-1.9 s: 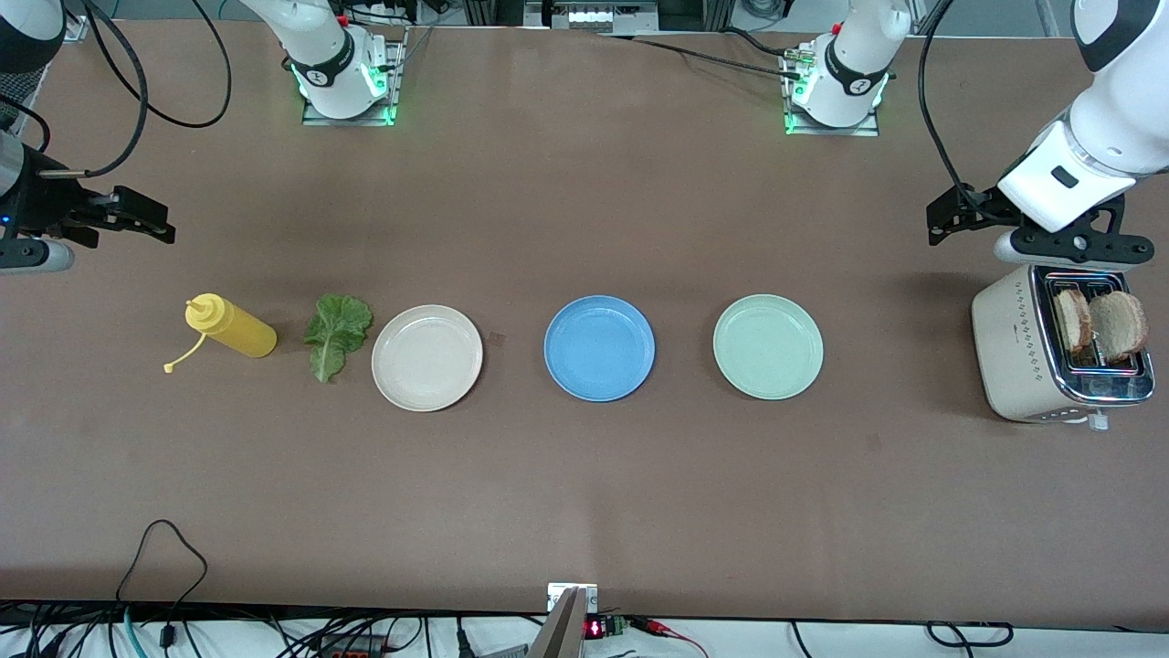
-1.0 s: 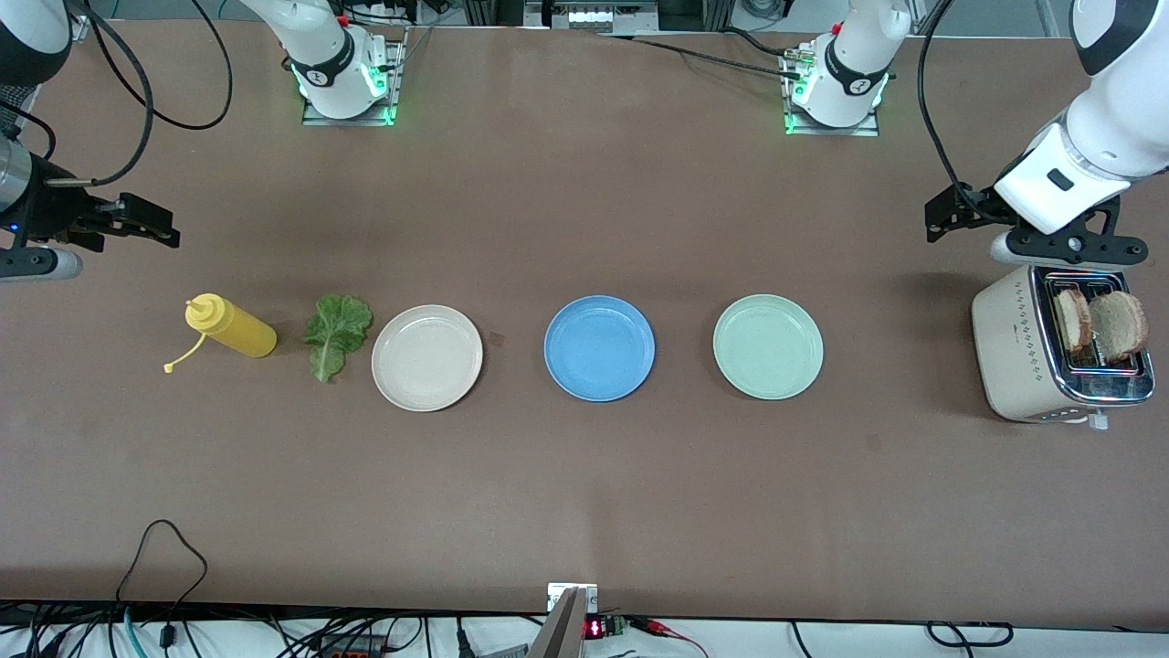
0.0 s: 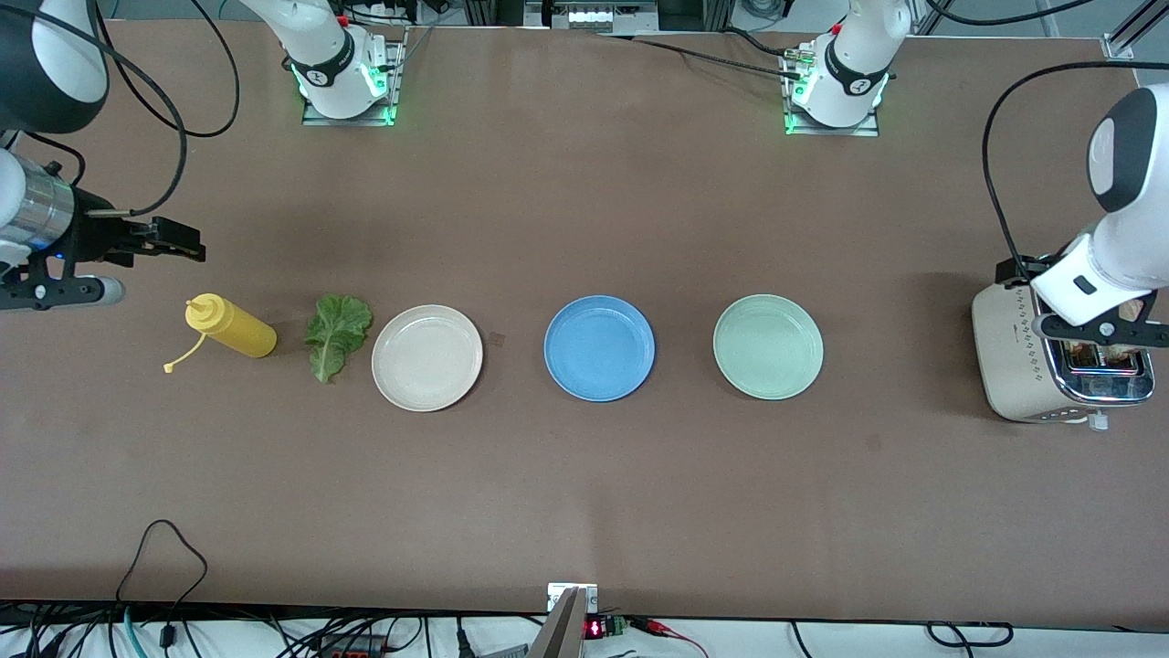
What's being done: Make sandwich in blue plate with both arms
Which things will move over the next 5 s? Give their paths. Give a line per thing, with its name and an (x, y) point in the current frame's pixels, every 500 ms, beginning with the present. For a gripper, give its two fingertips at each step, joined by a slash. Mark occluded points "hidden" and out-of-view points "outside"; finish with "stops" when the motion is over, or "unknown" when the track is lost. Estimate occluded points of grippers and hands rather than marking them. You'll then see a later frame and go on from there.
bread slice: hidden (1072, 324) (1072, 324) (1077, 325) (1005, 302) (850, 265) (714, 293) (619, 336) (596, 342) stops
green lettuce leaf: (336, 334) (336, 334) (336, 334) (336, 334) (336, 334) (336, 334) (336, 334) (336, 334) (336, 331) (336, 327) (377, 319)
robot's left gripper: (1011, 284)/(1084, 290) (1052, 317)/(1109, 324) (1065, 320)/(1082, 322) (1070, 319)/(1076, 320) (1022, 285)/(1028, 287) (865, 249)/(869, 251) (726, 293)/(729, 295) (630, 341)/(633, 342) (615, 344)/(617, 345) (608, 339)/(610, 340) (607, 339)/(621, 348)
robot's right gripper: (134, 261)/(200, 256) (144, 267)/(209, 262) (147, 268)/(212, 263) (148, 268)/(213, 263) (159, 275)/(222, 271) (237, 315)/(293, 315) (275, 339)/(325, 343) (291, 347)/(339, 351) (301, 350)/(341, 353) (319, 353)/(328, 354) (319, 357)/(321, 357)

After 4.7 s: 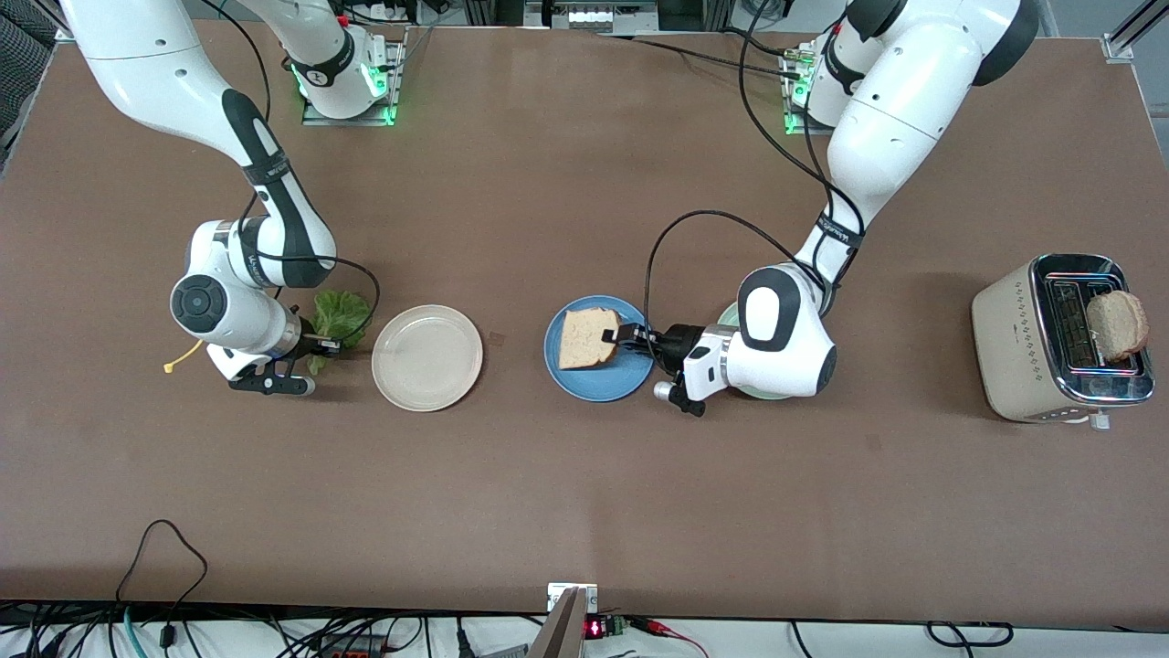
green lettuce leaf: (336, 325) (409, 314) (482, 303) (564, 322) (603, 340) stops
robot's left gripper: (602, 336)/(606, 338) (631, 334)/(653, 353) (736, 315)/(775, 349) (840, 320)/(896, 356) (932, 303)/(1011, 331) (921, 288)/(997, 305) (921, 268)/(996, 284) (911, 256)/(985, 267) stops
robot's right gripper: (322, 353)/(325, 354) (317, 351)/(320, 351) (434, 323)/(436, 324) (530, 340)/(532, 342) (581, 344)/(585, 353) (539, 338)/(560, 378) (354, 280)/(400, 312) (148, 215)/(209, 221) (38, 215)/(94, 194) (57, 280)/(104, 246) (118, 325)/(152, 283)

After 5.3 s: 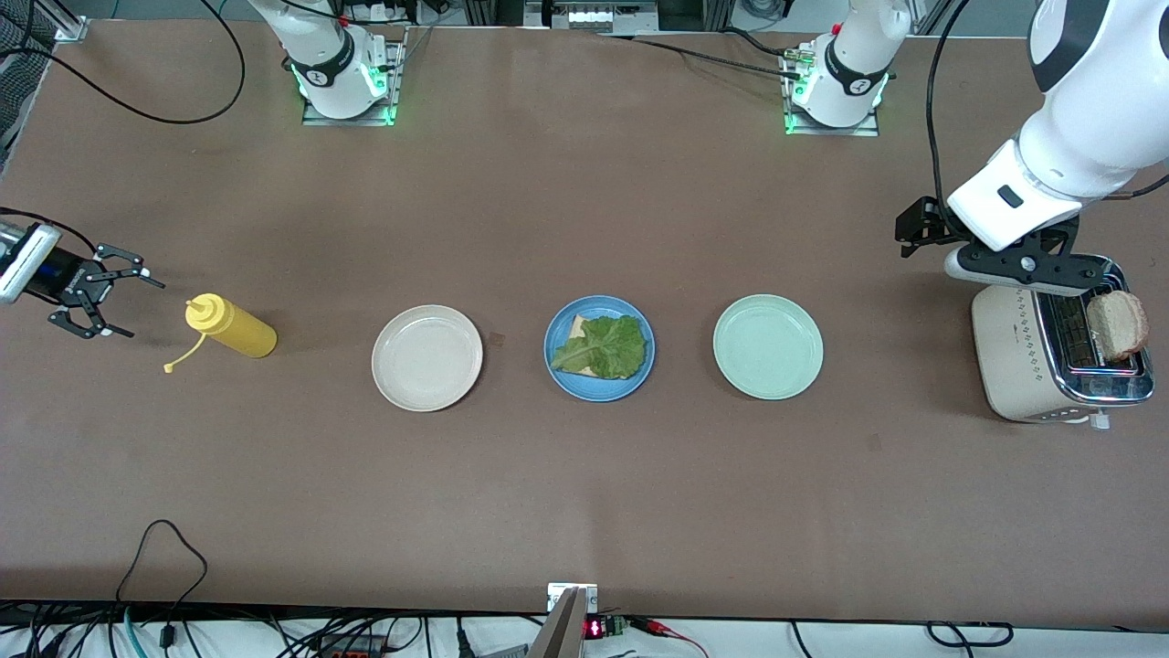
yellow mustard bottle: (232, 325) (232, 325) (232, 325) (234, 326) (240, 330) (248, 352) (309, 366) (404, 363) (460, 342) (463, 349) (465, 355)
robot's right gripper: (136, 334)/(164, 289) (180, 332)/(200, 286) (216, 339)/(232, 294) (235, 347)/(249, 302) (262, 346)/(270, 318) (274, 377)/(278, 348) (324, 391)/(326, 365) (407, 386)/(408, 361) (466, 359)/(467, 335) (491, 356)/(492, 334) (477, 367)/(479, 345)

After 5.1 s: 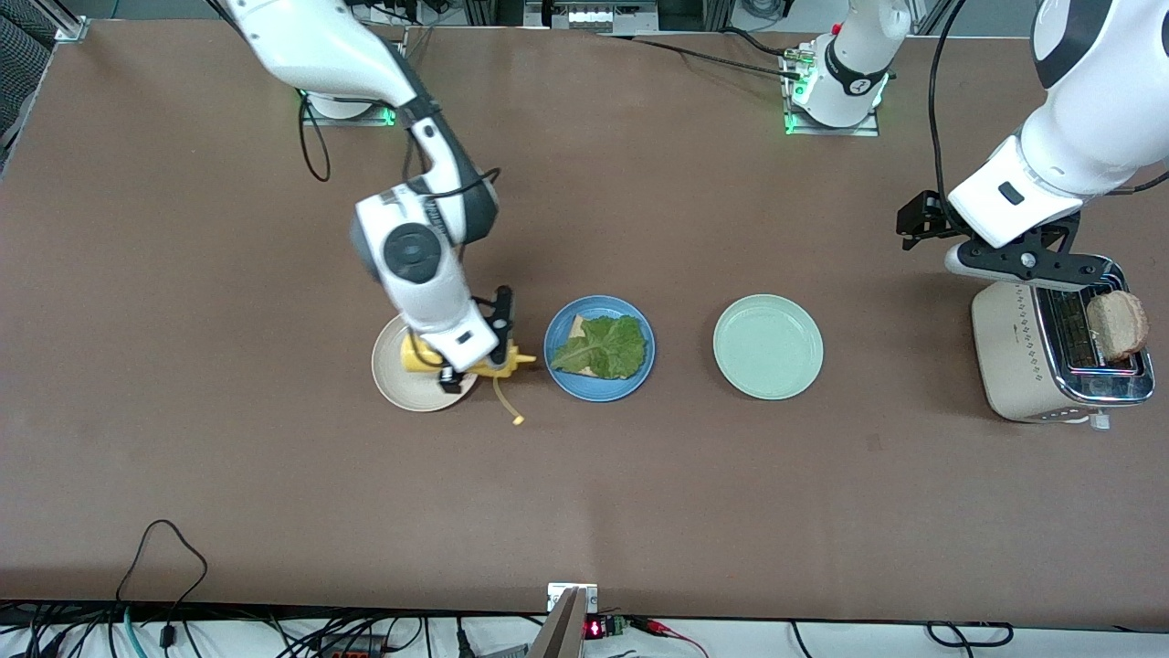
bread slice: (1116, 325) (1116, 325) (1116, 325) (1116, 325) (1116, 325) (1116, 325) (1116, 325) (1115, 325) (1116, 324) (1126, 304) (1051, 281)
yellow mustard bottle: (466, 356) (350, 336) (235, 316) (183, 308) (207, 314) (232, 319) stops
robot's left gripper: (907, 244)/(981, 255) (907, 242)/(981, 254) (913, 240)/(987, 250) (993, 261)/(1063, 259) (1069, 274)/(1139, 277) (1115, 306)/outside (1111, 316)/(1154, 320) (1119, 315)/(1139, 317) (1130, 320)/(1136, 321) (1167, 289)/outside (1108, 258)/(1114, 259)
robot's right gripper: (460, 376)/(463, 353) (337, 382)/(339, 355) (225, 347)/(226, 321) (210, 324)/(214, 302) (248, 332)/(253, 311) (261, 333)/(265, 313) (232, 345)/(245, 305) (162, 353)/(183, 309) (75, 349)/(98, 297) outside/(12, 247) (19, 276)/(62, 205)

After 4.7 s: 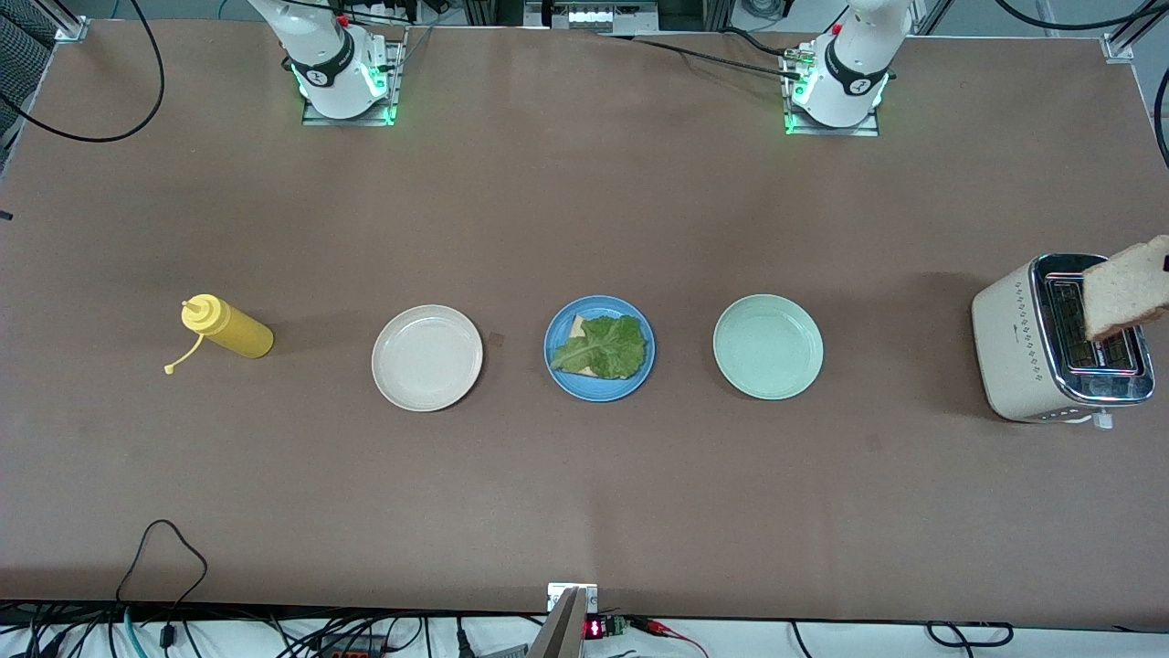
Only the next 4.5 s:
bread slice: (1131, 287) (988, 276) (846, 274) (708, 290) (625, 312) (599, 329) stops
robot's left gripper: (1167, 266)/outside (1032, 253)/(1039, 255) (875, 249)/(880, 252) (733, 277)/(736, 279) (626, 314)/(628, 314) (625, 327)/(627, 328) (638, 330)/(648, 340) (713, 301)/(740, 331) (816, 274)/(871, 301) (919, 278)/(992, 292)
robot's right gripper: outside/(15, 223) (68, 272)/(117, 205) (136, 282)/(203, 241) (104, 269)/(179, 257) (28, 242)/(106, 238) (34, 238)/(110, 235) (45, 240)/(121, 236) (56, 244)/(132, 238) (76, 236)/(149, 232) (85, 234)/(158, 231)

